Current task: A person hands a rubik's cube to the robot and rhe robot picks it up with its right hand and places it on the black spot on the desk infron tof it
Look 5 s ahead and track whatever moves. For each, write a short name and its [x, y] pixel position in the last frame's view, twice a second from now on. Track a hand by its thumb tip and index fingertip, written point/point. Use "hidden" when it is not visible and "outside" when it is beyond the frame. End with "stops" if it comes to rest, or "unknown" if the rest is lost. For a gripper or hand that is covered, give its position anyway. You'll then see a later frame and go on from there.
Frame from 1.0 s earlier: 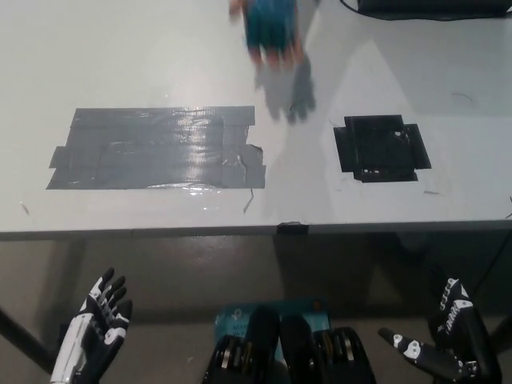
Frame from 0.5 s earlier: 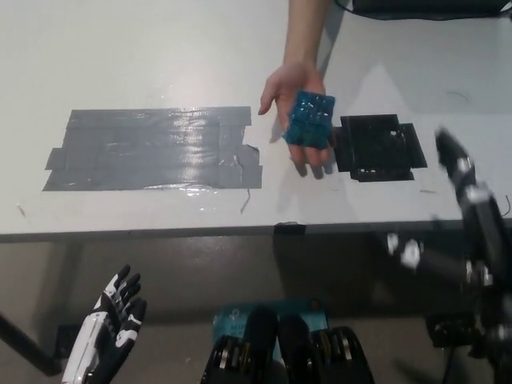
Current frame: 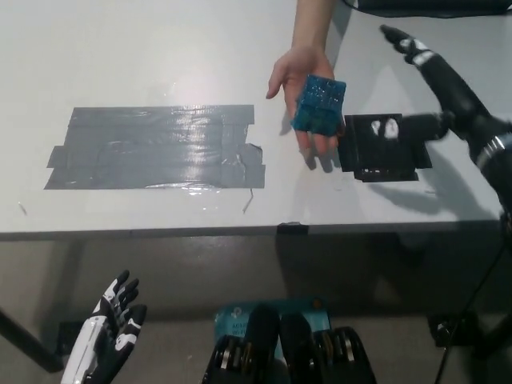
blue wrapped rubik's cube: [319, 105] [336, 103] [342, 90] [346, 110] [358, 90] [368, 40] [386, 60] [388, 116] [379, 135] stops
human hand: [269, 97]/[306, 154] [287, 94]/[321, 150] [292, 77]/[329, 136] [306, 82]/[334, 158] [310, 77]/[344, 133] [319, 37]/[337, 104] outside outside outside outside outside
left robot hand: [142, 306]/[126, 271] [145, 302]/[127, 266] [150, 300]/[133, 262] [154, 298]/[136, 259] [154, 294]/[139, 255] [156, 292]/[144, 253] [158, 291]/[150, 255] [160, 288]/[156, 255] [160, 283]/[159, 253] [160, 282]/[156, 249] [157, 284]/[151, 250]
right robot hand: [369, 128]/[382, 27] [345, 118]/[340, 46] [326, 110]/[318, 39] [344, 134]/[326, 82] [352, 116]/[347, 58] [357, 65]/[358, 1] [374, 81]/[378, 28] [376, 132]/[384, 79] [374, 114]/[381, 56] [386, 53]/[418, 0] [393, 155]/[442, 99]

